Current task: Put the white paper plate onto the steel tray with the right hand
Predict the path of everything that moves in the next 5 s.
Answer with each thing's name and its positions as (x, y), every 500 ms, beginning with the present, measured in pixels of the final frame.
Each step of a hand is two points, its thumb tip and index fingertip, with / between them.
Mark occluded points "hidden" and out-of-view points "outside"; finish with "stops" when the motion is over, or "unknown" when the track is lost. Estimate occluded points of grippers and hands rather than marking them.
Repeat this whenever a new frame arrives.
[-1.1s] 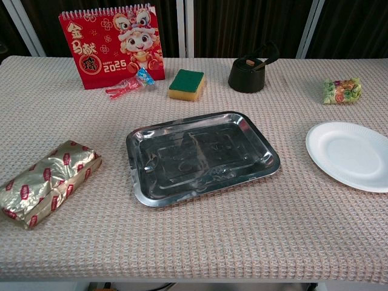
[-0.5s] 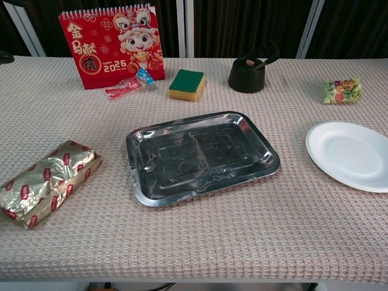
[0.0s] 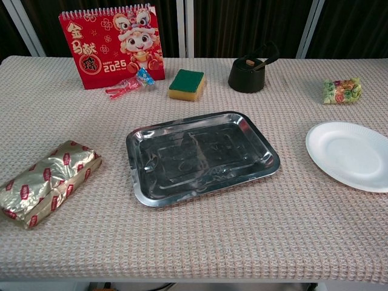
white paper plate: (356, 157) (356, 157) (356, 157) (356, 157) (354, 149) (354, 132) (327, 110) (245, 98) (187, 115) (191, 115) (210, 127)
right robot hand: outside outside outside (386, 186)/(356, 146) (375, 168)/(365, 154) (377, 141)/(375, 137) (355, 110)/(351, 104) (273, 95)/(267, 89) (210, 106)/(203, 101) (213, 110)/(208, 105) (234, 134)/(230, 131)

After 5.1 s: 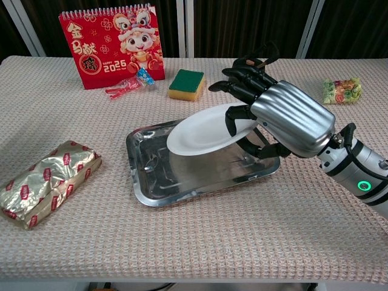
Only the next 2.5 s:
white paper plate: (213, 129) (208, 147) (206, 152) stops
right robot hand: (236, 138)/(233, 135) (232, 161)/(228, 156) (229, 170)/(214, 148) (235, 179)/(202, 129) (245, 189)/(199, 122) (247, 193)/(198, 126)

